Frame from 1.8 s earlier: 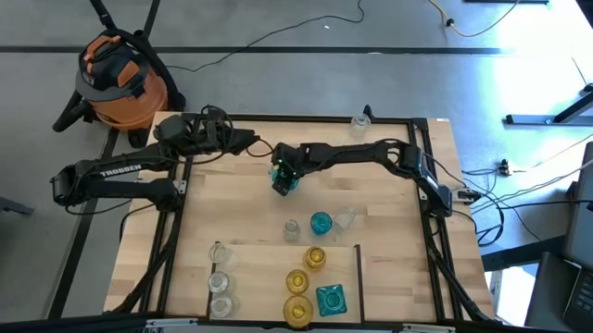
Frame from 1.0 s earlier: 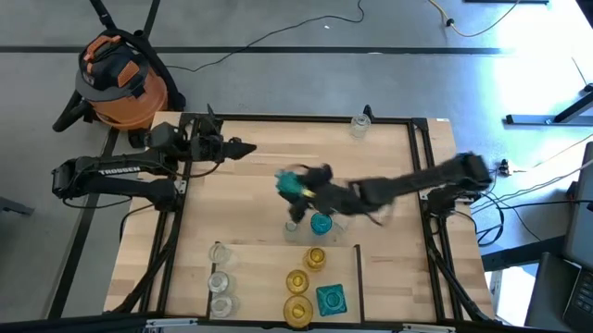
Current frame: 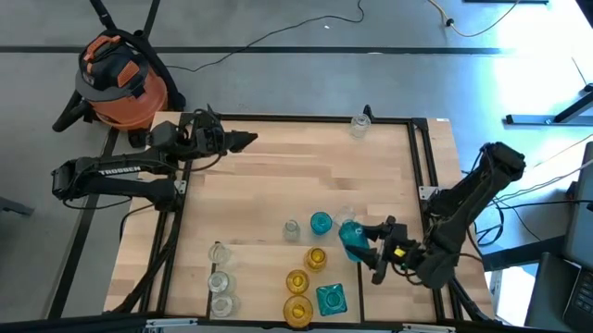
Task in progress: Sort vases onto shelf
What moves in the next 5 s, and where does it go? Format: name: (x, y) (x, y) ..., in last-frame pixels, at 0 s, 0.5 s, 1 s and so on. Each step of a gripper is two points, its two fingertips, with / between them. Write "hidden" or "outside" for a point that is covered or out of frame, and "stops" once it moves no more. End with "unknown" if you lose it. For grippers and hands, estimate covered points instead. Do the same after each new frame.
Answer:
teal bulbous glass vase: (354, 240) (345, 243) (337, 246) (330, 247) (336, 245) (340, 245) (338, 242) stops
robot's left gripper: (257, 135)/(248, 133) (257, 134)/(248, 133) (257, 134)/(248, 132) (258, 135)/(249, 132) (304, 212)/(297, 221) (334, 224)/(328, 239) (332, 222)/(329, 237) (334, 218)/(331, 234) (328, 219)/(327, 234) (329, 224)/(328, 232) (333, 224)/(332, 231)
robot's right gripper: (349, 244)/(353, 230) (339, 260)/(342, 245) (327, 262)/(328, 246) (324, 254)/(326, 238) (333, 251)/(337, 236) (335, 253)/(339, 237) (334, 249)/(339, 234) (327, 244)/(331, 229) stops

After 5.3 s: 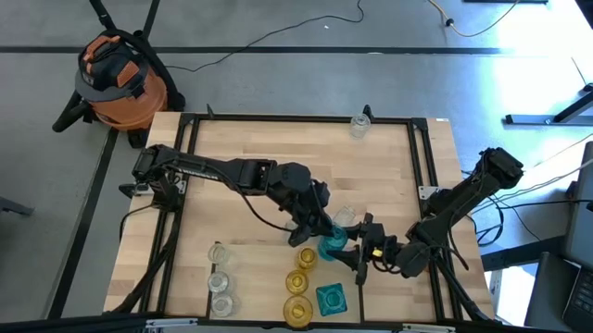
teal bulbous glass vase: (332, 244) (333, 248) (337, 255) (337, 256) (335, 256) (335, 259) stops
robot's left gripper: (334, 231)/(333, 235) (337, 232)/(337, 233) (335, 226)/(335, 226) (335, 224)/(335, 224) (336, 223)/(336, 223) stops
robot's right gripper: (327, 247)/(331, 232) (328, 250)/(331, 236) (335, 267)/(337, 250) (334, 267)/(335, 250) (332, 268)/(333, 246) (331, 270)/(332, 248) stops

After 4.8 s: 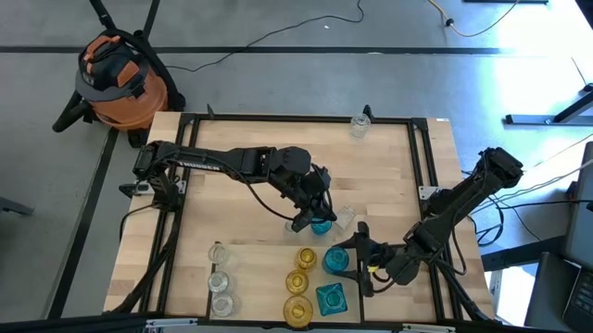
teal bulbous glass vase: (335, 261) (335, 263) (332, 262) (329, 262) (327, 263) (328, 268) (328, 271) (328, 272) (328, 276) (327, 280) (327, 282)
robot's right gripper: (333, 271)/(333, 250) (333, 273)/(333, 251) (327, 268)/(329, 246) (326, 271)/(326, 248) (319, 263)/(319, 242) (314, 240)/(320, 221) (321, 242)/(328, 224) (323, 251)/(328, 232) (325, 257)/(327, 237) (326, 263)/(326, 242) (327, 266)/(327, 245)

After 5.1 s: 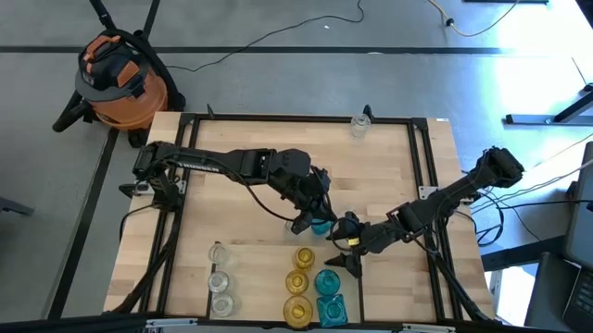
teal round glass vase: (321, 223) (321, 223) (321, 223) (321, 223) (321, 223) (321, 223) (325, 221) (329, 231) (333, 243) (335, 250) (335, 255)
robot's left gripper: (336, 219)/(336, 219) (305, 180)/(305, 180) (274, 178)/(274, 178) (264, 203)/(264, 203) (264, 208)/(264, 208) (264, 208)/(264, 208) (270, 207)/(270, 207) (275, 208)/(275, 208) (275, 215)/(275, 215) (276, 221)/(276, 221) (276, 224)/(276, 224)
robot's right gripper: (325, 260)/(326, 240) (324, 225)/(329, 207) (319, 220)/(320, 199) (317, 222)/(316, 213) (320, 228)/(320, 217) (319, 227)/(319, 222) (323, 223)/(323, 218) (325, 213)/(325, 207) (335, 244)/(334, 238) (332, 260)/(331, 254) (333, 268)/(329, 249)

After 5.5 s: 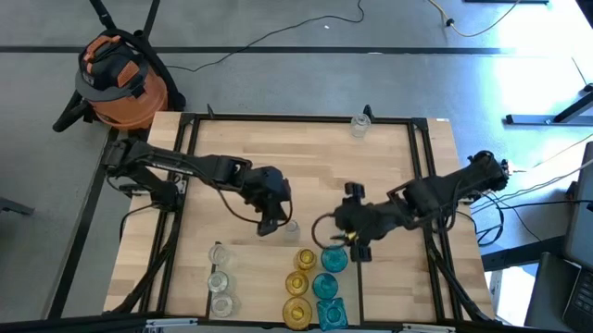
small clear glass vase: (292, 230) (293, 231) (294, 232) (295, 232) (295, 232) (295, 232) (295, 232) (295, 232) hidden (271, 215) hidden
robot's left gripper: (287, 220)/(287, 220) (289, 220)/(289, 220) (290, 221)/(291, 221) (300, 214)/(300, 215) (304, 207)/(304, 207) (296, 212)/(298, 218) (291, 215)/(293, 222) (292, 225)/(294, 232) (287, 209)/(287, 210) (269, 196)/(269, 197) (252, 244)/(252, 245)
robot's right gripper: (332, 236)/(331, 219) (340, 227)/(341, 214) (340, 227)/(341, 215) (345, 225)/(347, 213) (358, 221)/(360, 208) (354, 213)/(358, 201) (354, 215)/(360, 204) (355, 217)/(360, 206) (354, 215)/(360, 204) (354, 208)/(360, 197) (357, 202)/(363, 191)

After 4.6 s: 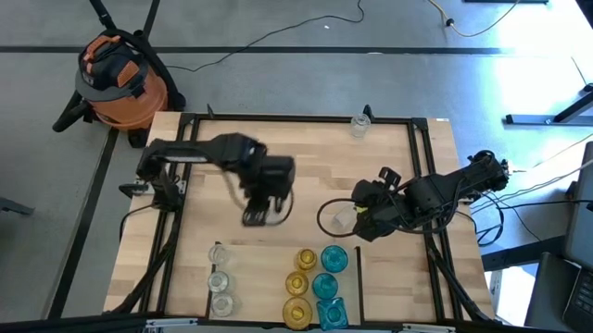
small clear glass vase: (271, 215) hidden hidden hidden hidden (256, 276) stops
robot's left gripper: (267, 209)/(267, 210) (251, 249)/(251, 250) (256, 269)/(255, 270) (255, 278)/(255, 280) (257, 273)/(256, 276) (260, 268)/(258, 276) (264, 252)/(263, 260) (263, 240)/(263, 248) (261, 254)/(260, 261) (259, 260)/(258, 267) (260, 265)/(259, 272)
robot's right gripper: (356, 206)/(361, 195) (357, 201)/(362, 190) (357, 200)/(362, 189) (356, 200)/(362, 188) (357, 200)/(362, 189) (357, 200)/(362, 189) (357, 200)/(362, 189) (366, 219)/(370, 209) (369, 216)/(375, 206) (374, 201)/(381, 192) (374, 201)/(381, 192)

